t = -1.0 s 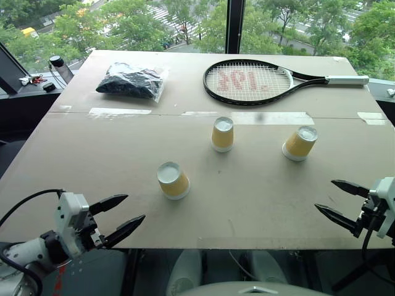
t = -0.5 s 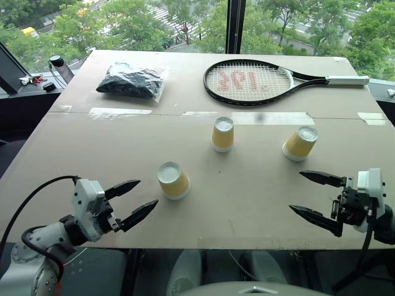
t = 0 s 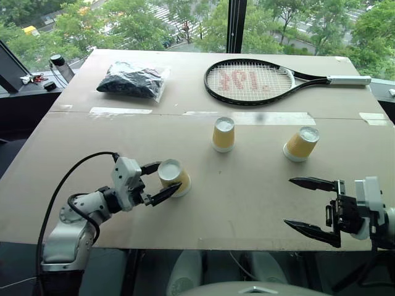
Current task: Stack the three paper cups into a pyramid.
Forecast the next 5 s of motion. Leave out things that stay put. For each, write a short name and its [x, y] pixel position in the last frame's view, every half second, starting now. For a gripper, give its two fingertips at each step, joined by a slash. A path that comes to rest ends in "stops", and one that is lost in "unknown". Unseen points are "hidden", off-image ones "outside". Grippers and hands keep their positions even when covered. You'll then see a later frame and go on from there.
yellow paper cup: [175, 179] [183, 165] [214, 155] [216, 157] [212, 159] stops
yellow paper cup: [223, 134] [223, 134] [223, 134] [223, 134] [223, 134] [223, 134] [223, 134] [227, 127] [236, 109] [246, 122] [242, 145]
left gripper: [163, 162]/[182, 183] [173, 155]/[190, 169] [207, 145]/[219, 160] [206, 147]/[217, 164] [190, 150]/[201, 170] [179, 152]/[193, 170] [157, 160]/[172, 182] [144, 167]/[159, 190] [141, 165]/[157, 189] [146, 164]/[160, 191] [147, 166]/[159, 195]
right gripper: [288, 180]/[283, 220] [291, 184]/[281, 223] [296, 174]/[279, 209] [306, 163]/[283, 189] [307, 143]/[281, 162] [286, 127]/[263, 147] [240, 116]/[223, 135] [232, 110]/[216, 126] [241, 96]/[226, 108] [251, 105]/[235, 122] [247, 128]/[232, 145]

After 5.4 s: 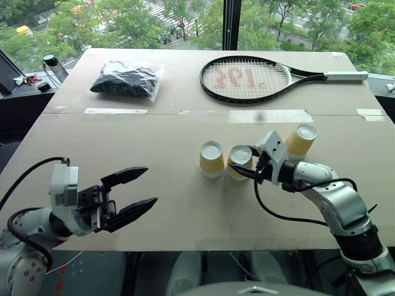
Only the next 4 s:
yellow paper cup: [300, 144] [300, 144] [300, 144] [298, 143] [279, 132] [254, 119] [236, 131] [228, 138] [227, 139]
left gripper: [148, 168]/[158, 198] [161, 155]/[171, 183] [169, 153]/[179, 182] [169, 155]/[177, 186] [161, 161]/[168, 192] [151, 168]/[158, 199] [135, 159]/[144, 186] [128, 146]/[137, 175] [133, 140]/[143, 165]
right gripper: [243, 147]/[229, 164] [256, 135]/[241, 162] [299, 126]/[277, 142] [306, 126]/[285, 136] [284, 112]/[266, 127] [258, 94]/[242, 116] [236, 107]/[224, 130] [226, 114]/[214, 142] [237, 97]/[225, 131]

